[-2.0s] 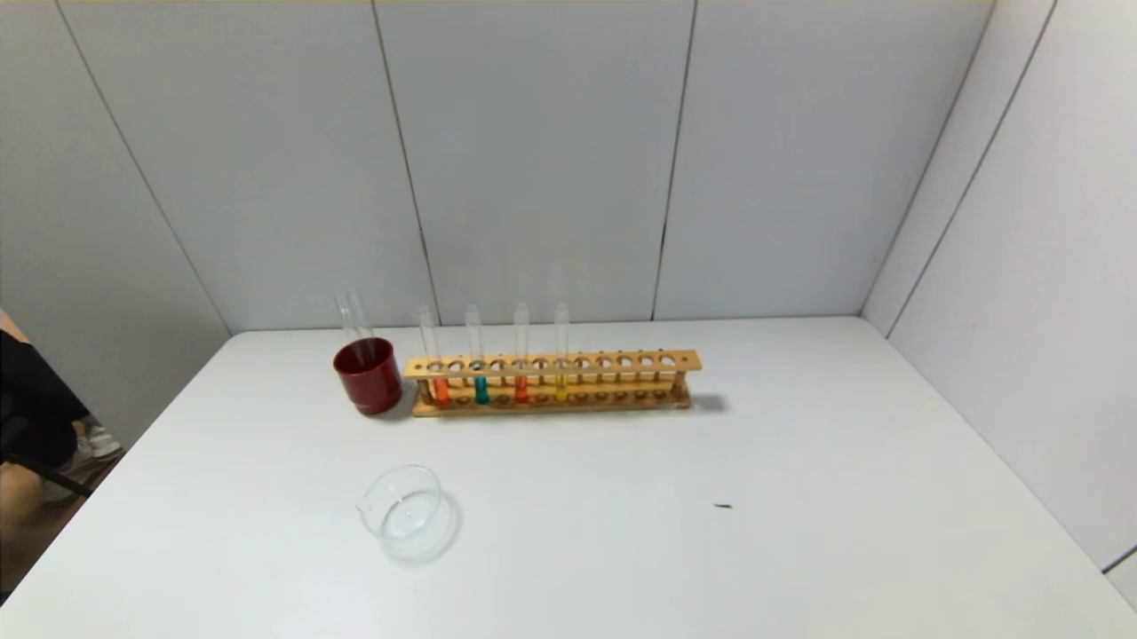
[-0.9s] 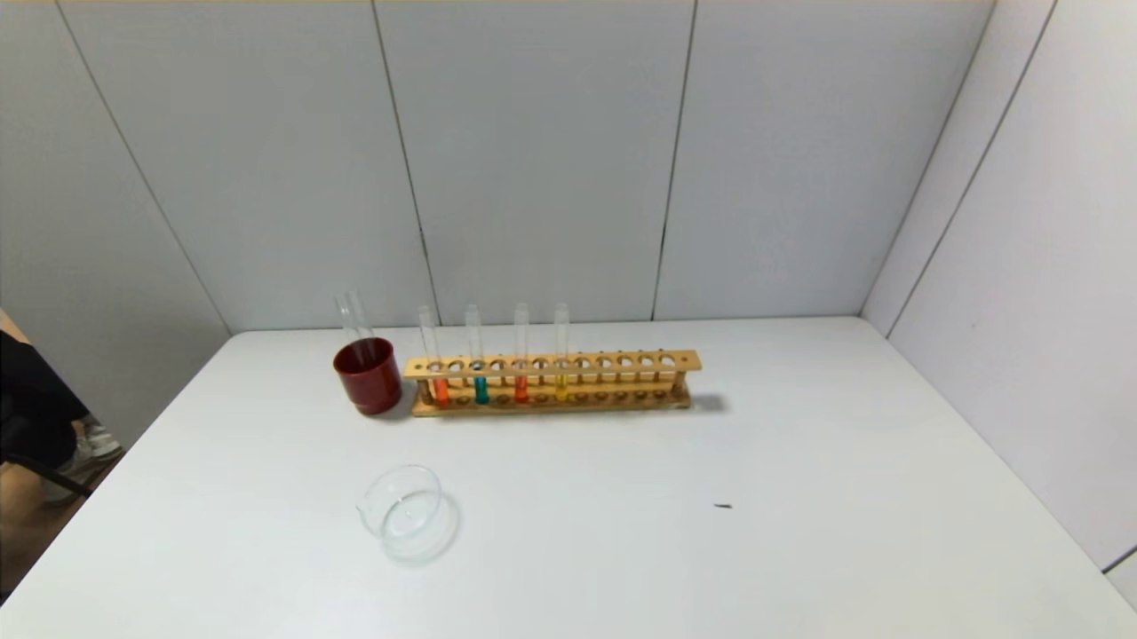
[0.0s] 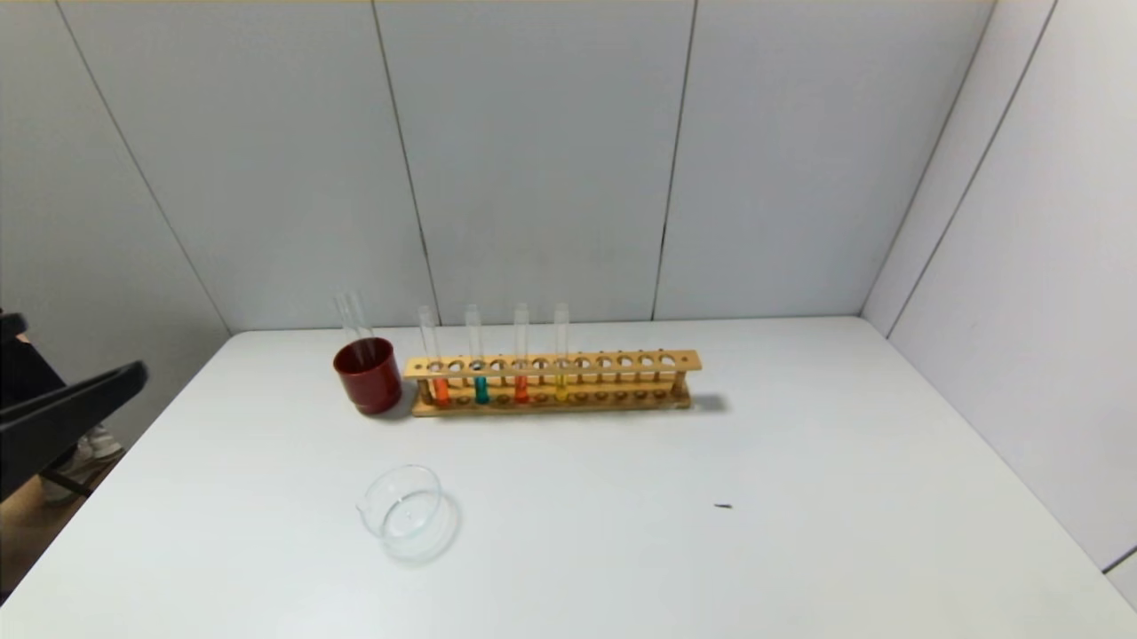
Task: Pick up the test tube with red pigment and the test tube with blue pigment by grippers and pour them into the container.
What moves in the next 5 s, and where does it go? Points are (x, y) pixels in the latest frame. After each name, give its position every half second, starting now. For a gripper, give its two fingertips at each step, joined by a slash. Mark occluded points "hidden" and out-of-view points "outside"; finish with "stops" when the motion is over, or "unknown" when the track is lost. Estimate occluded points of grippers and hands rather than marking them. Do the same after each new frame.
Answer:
test tube with red pigment: (433, 357) (433, 357) (433, 357) (433, 357) (433, 357) (426, 338) (414, 307) (341, 218) (269, 293) (249, 320) (279, 360)
robot's left gripper: (27, 317)/(142, 353) (279, 272)/(359, 283) (361, 305)/(426, 314) (386, 317)/(446, 325) (407, 323)/(453, 330) (428, 327)/(437, 328) (408, 273)/(418, 274) (330, 179)/(343, 181) (261, 260)/(276, 267) (252, 296)/(266, 306) (303, 351)/(313, 363)

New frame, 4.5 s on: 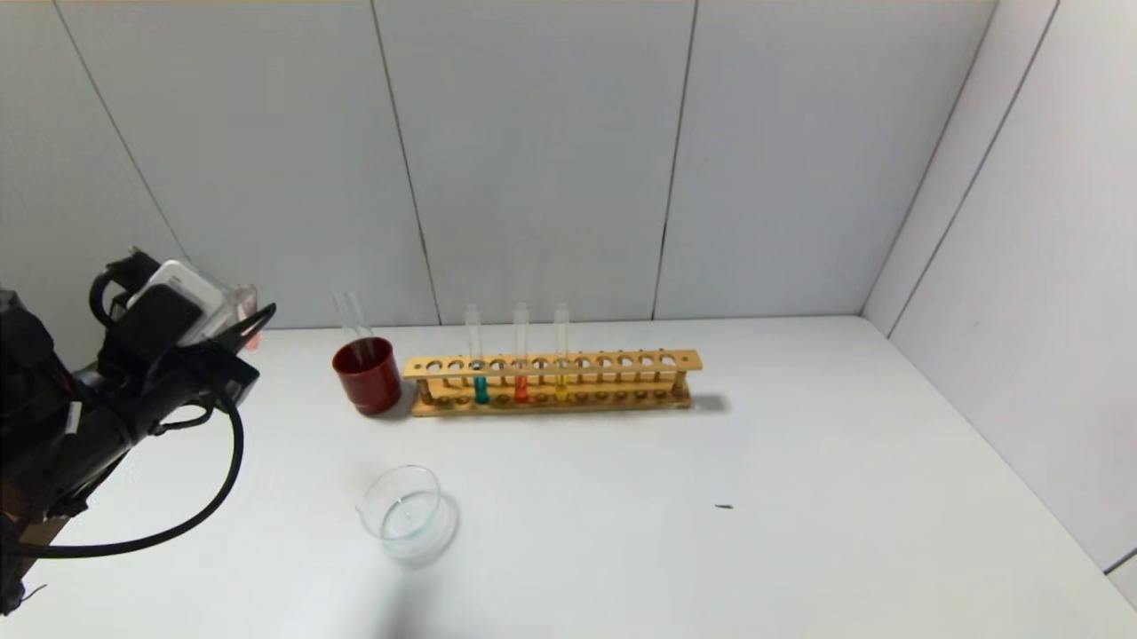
test tube with red pigment: (247, 318) (277, 358) (306, 398) (321, 425) (333, 433) (341, 435) (346, 428) (359, 418) (361, 412) (363, 400) (365, 388)
robot's left gripper: (249, 291)/(263, 301) (300, 349)/(310, 361) (330, 376)/(338, 389) (334, 413)/(339, 427) (353, 422)/(356, 435) (360, 432)/(360, 445) (368, 426)/(367, 437) (378, 423)/(375, 433) (379, 421)/(375, 430) (381, 412)/(378, 421) (381, 399)/(377, 407)

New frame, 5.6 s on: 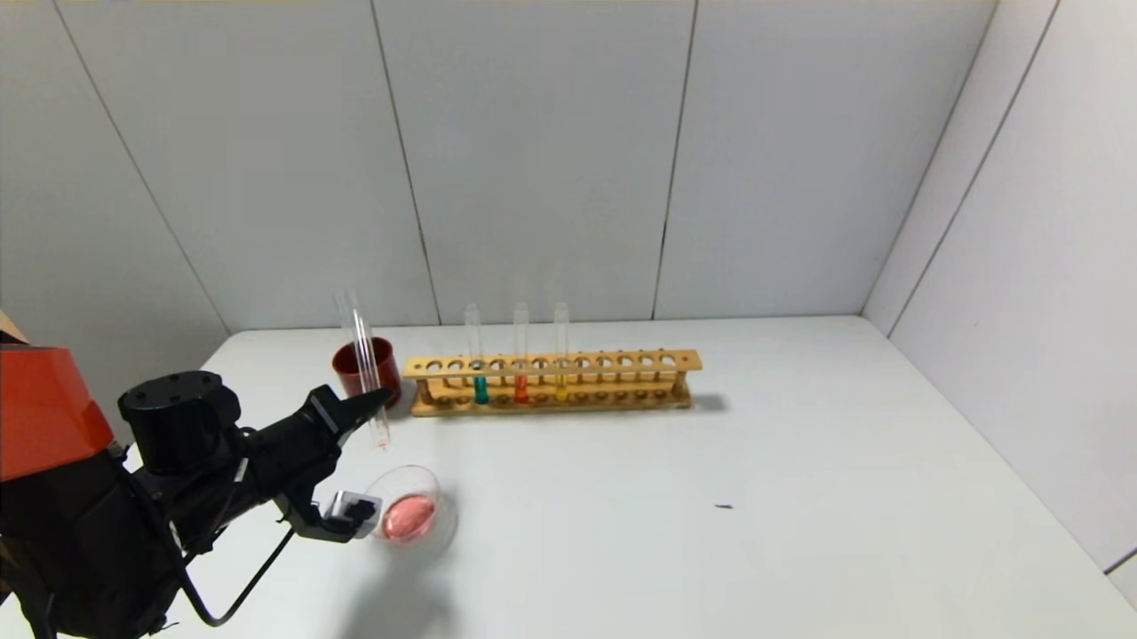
test tube with red pigment: (370, 378) (351, 342) (333, 307) (319, 276) (352, 316) (363, 344) (372, 346) stops
robot's left gripper: (386, 392)/(382, 399) (350, 328)/(349, 338) (288, 298)/(299, 308) (312, 238)/(326, 241) (344, 274)/(356, 277) (357, 312)/(368, 314) (362, 322)/(380, 326) (329, 314)/(392, 325) (318, 278)/(396, 296) (303, 316)/(388, 347) (340, 324)/(420, 350)

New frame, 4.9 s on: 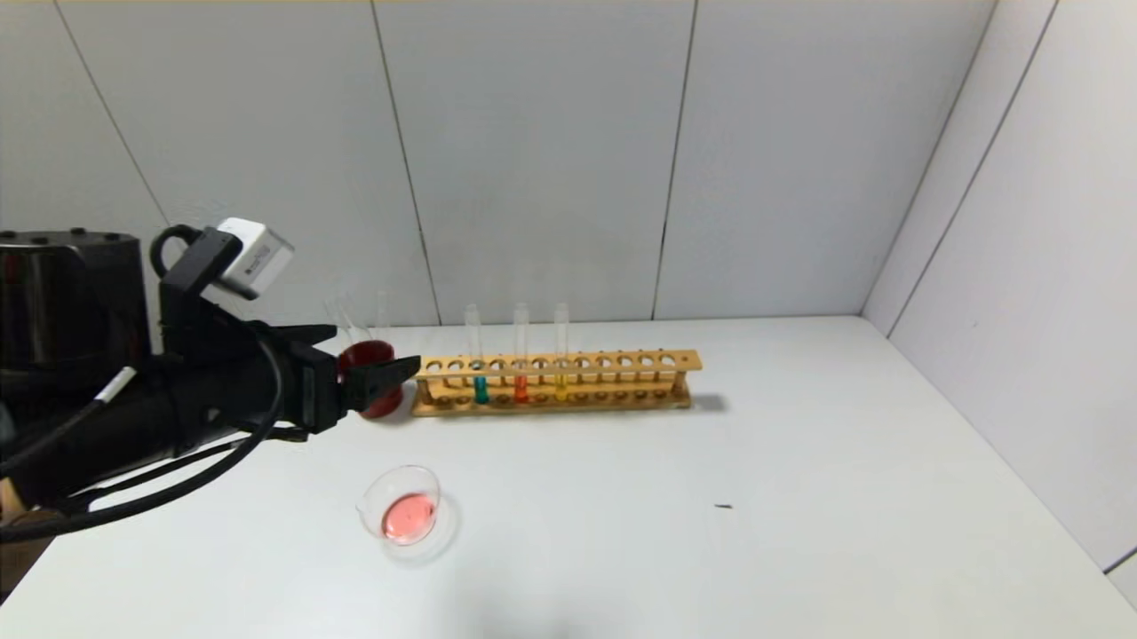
test tube with blue pigment: (476, 355) (476, 355) (476, 355) (476, 355) (473, 340) (452, 296) (402, 252) (320, 316) (323, 371) (337, 391) (336, 400)
robot's left gripper: (328, 325)/(410, 352) (409, 316)/(478, 335) (438, 313)/(499, 329) (465, 314)/(494, 322) (474, 311)/(484, 313) (457, 248)/(468, 252) (406, 202)/(420, 206) (333, 288)/(346, 299) (332, 353)/(342, 367) (352, 371)/(358, 385) (367, 391)/(371, 405)

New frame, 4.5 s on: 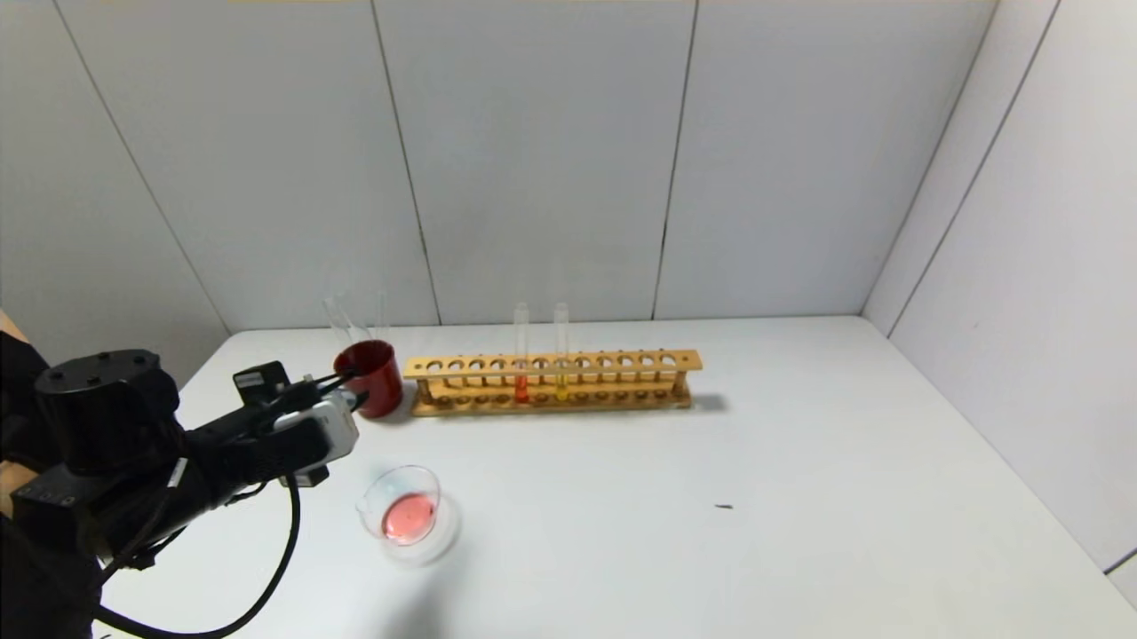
test tube with blue pigment: (338, 392) (336, 400) (335, 408) (335, 415) (349, 411) (359, 402) (359, 395) (360, 384) (360, 373) (351, 357) (338, 329)
robot's left gripper: (353, 373)/(360, 387) (368, 392)/(372, 406) (354, 429)/(353, 442) (364, 413)/(363, 425) (376, 418)/(373, 429) (387, 413)/(383, 423) (386, 407)/(382, 417) (389, 400)/(384, 409) (388, 383)/(384, 392) (387, 377)/(383, 386) (351, 290)/(352, 302)

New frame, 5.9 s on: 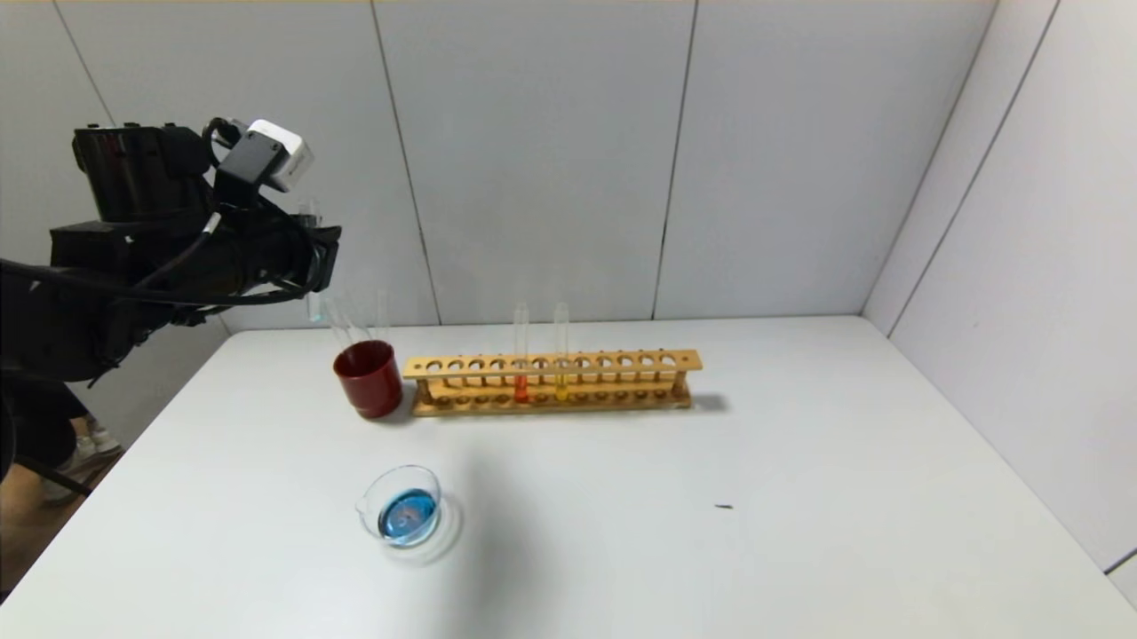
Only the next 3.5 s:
test tube with blue pigment: (313, 263) (338, 293) (362, 323) (360, 335) (355, 346) stops
robot's left gripper: (317, 216)/(330, 222) (352, 242)/(364, 245) (367, 291)/(378, 293) (362, 290)/(376, 294) (344, 291)/(398, 304) (304, 236)/(383, 255) (54, 173)/(201, 198) outside

